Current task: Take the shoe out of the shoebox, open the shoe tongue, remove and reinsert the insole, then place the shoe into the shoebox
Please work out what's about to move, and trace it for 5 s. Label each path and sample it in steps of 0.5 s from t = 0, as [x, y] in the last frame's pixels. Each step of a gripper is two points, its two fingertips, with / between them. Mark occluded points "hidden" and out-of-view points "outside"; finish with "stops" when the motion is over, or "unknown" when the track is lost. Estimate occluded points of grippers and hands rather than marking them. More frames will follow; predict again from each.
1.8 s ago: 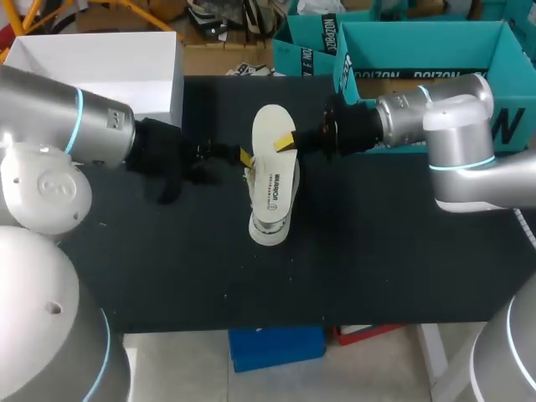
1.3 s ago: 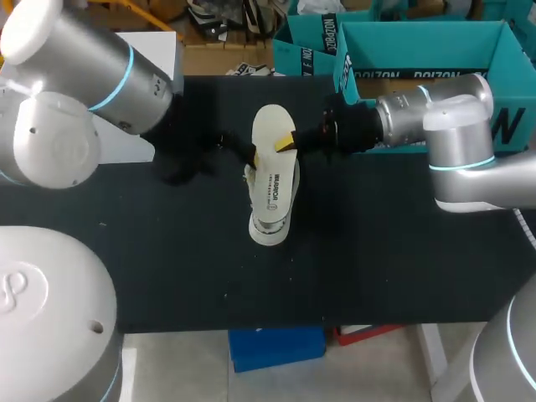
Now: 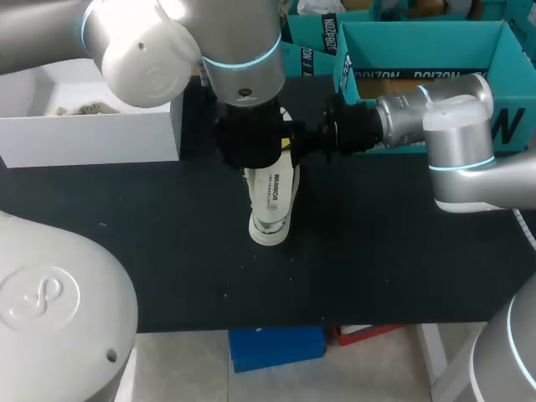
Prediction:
robot's left gripper: [294, 165]/[245, 169] [299, 166]/[250, 167] [298, 145]/[251, 147] [295, 121]/[251, 124] [295, 103]/[253, 107] [294, 99]/[252, 104] [294, 117]/[251, 121] [294, 147]/[248, 149] [293, 172]/[246, 175] [295, 174]/[248, 180] [275, 163]/[234, 176]

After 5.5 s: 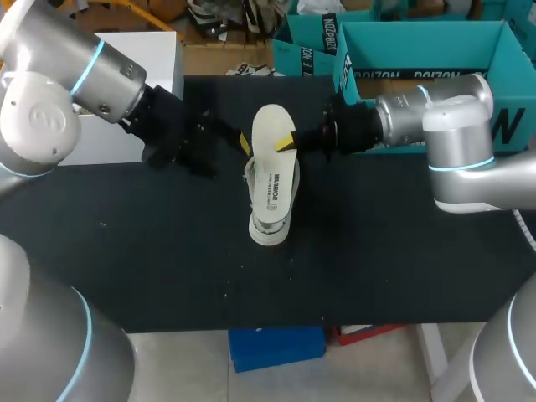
white insole: [273, 162] [273, 162] [273, 162] [273, 162] [273, 162] [273, 163] [273, 163] [266, 176] [243, 201] [220, 226] [209, 240]
robot's left gripper: [248, 154]/[220, 174] [244, 154]/[222, 178] [233, 145]/[223, 177] [244, 142]/[241, 172] [258, 147]/[257, 164] [267, 145]/[266, 156] [269, 147]/[269, 149] [264, 156]/[264, 157] [243, 181]/[242, 183] [220, 209]/[219, 210] [215, 221]/[214, 222]
robot's right gripper: [273, 149]/[273, 150] [273, 149]/[273, 150] [273, 149]/[273, 150] [273, 149]/[273, 150] [273, 149]/[273, 150] [273, 149]/[273, 150] [274, 149]/[274, 150] [276, 140]/[280, 156] [301, 146]/[313, 175] [323, 155]/[341, 187] [336, 164]/[359, 197]

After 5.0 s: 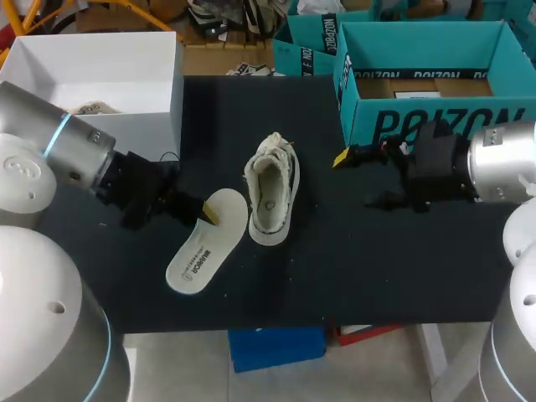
white insole: [209, 241] [220, 238] [238, 231] [248, 227] [253, 220] [259, 213] [260, 212] [261, 214] [264, 212] [267, 209] [268, 207]
robot's left gripper: [215, 222]/[214, 223] [223, 222]/[221, 223] [246, 214]/[245, 215] [253, 212]/[251, 213] [257, 205]/[256, 206] [263, 196]/[262, 197] [273, 189]/[261, 200] [273, 194]/[260, 205] [268, 206]/[258, 214] [260, 210]/[259, 211] [260, 207]/[259, 207]

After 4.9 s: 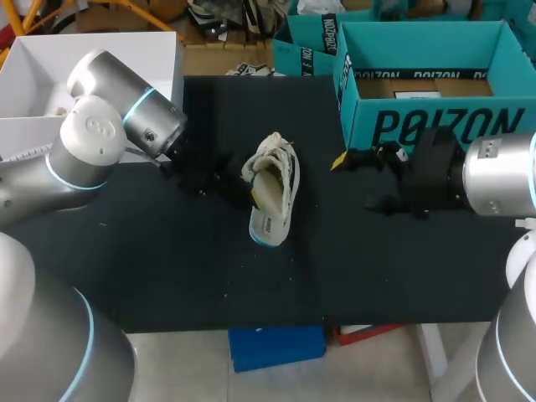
white insole: [267, 208] [269, 204] [270, 199] [270, 199] [269, 205] [270, 199] [267, 197] [268, 199] [268, 199] [271, 195] [271, 195]
robot's left gripper: [260, 208]/[259, 209] [263, 203]/[262, 203] [264, 196]/[263, 197] [265, 196]/[265, 196] [261, 206]/[261, 206] [263, 199]/[262, 199] [261, 196]/[260, 197] [268, 193]/[262, 200] [270, 198]/[260, 210] [267, 208]/[265, 209] [267, 210]/[266, 212]

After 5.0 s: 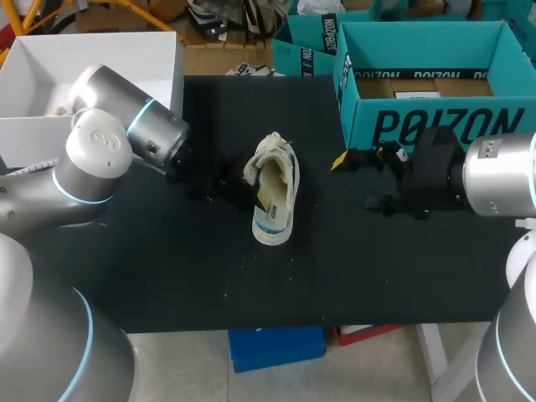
robot's left gripper: [267, 210]/[266, 212] [267, 206]/[266, 207] [267, 202]/[266, 204] [266, 199]/[265, 201] [266, 202]/[265, 204] [266, 208]/[265, 209] [271, 204]/[269, 205] [268, 198]/[267, 199] [273, 203]/[272, 204] [275, 207]/[267, 213] [281, 179]/[253, 203]

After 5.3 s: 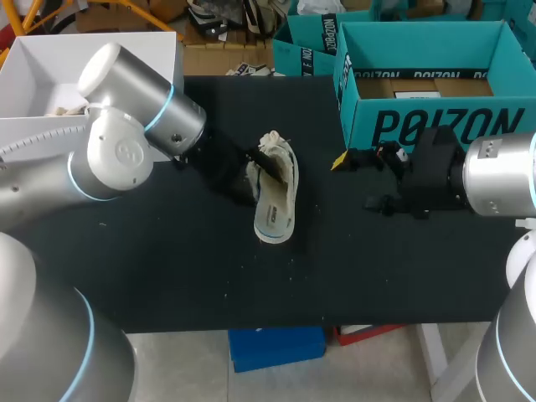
white insole: [273, 197] [273, 197] [273, 197] [272, 197] [272, 197] [273, 197] [275, 198] [279, 205] [278, 209] [275, 211] [272, 215]
robot's left gripper: [283, 183]/[260, 203] [282, 179]/[260, 201] [290, 182]/[264, 204] [286, 176]/[262, 196] [282, 181]/[262, 196] [278, 185]/[263, 196] [275, 191]/[274, 192] [277, 199]/[275, 200] [274, 205]/[273, 206] [271, 205]/[270, 207] [269, 210]/[268, 212]

